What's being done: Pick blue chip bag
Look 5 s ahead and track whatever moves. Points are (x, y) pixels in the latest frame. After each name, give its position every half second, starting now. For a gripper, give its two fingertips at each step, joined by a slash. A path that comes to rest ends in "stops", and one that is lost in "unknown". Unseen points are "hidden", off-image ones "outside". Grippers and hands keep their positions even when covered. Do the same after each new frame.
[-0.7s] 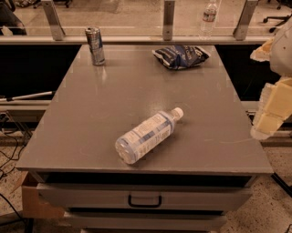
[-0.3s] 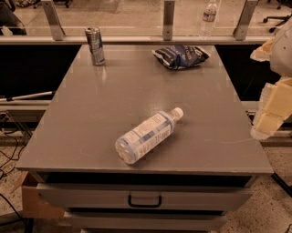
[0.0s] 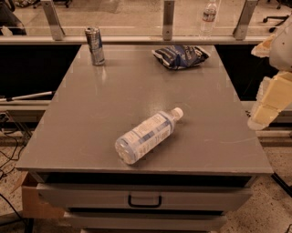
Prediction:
blue chip bag: (181, 57) (181, 57) (181, 57) (181, 57) (181, 57) (181, 57) (181, 57) (179, 57) (177, 56) (174, 56) (173, 55)
robot gripper with yellow fingers: (255, 126)/(254, 51) (238, 102)/(251, 39) (228, 91)/(248, 35) (217, 84)/(241, 33) (200, 70)/(229, 33) (189, 64)/(217, 36) (178, 61)/(206, 40) (175, 63)/(200, 42) (172, 64)/(195, 45) (172, 64)/(188, 48) (176, 59)/(184, 50)

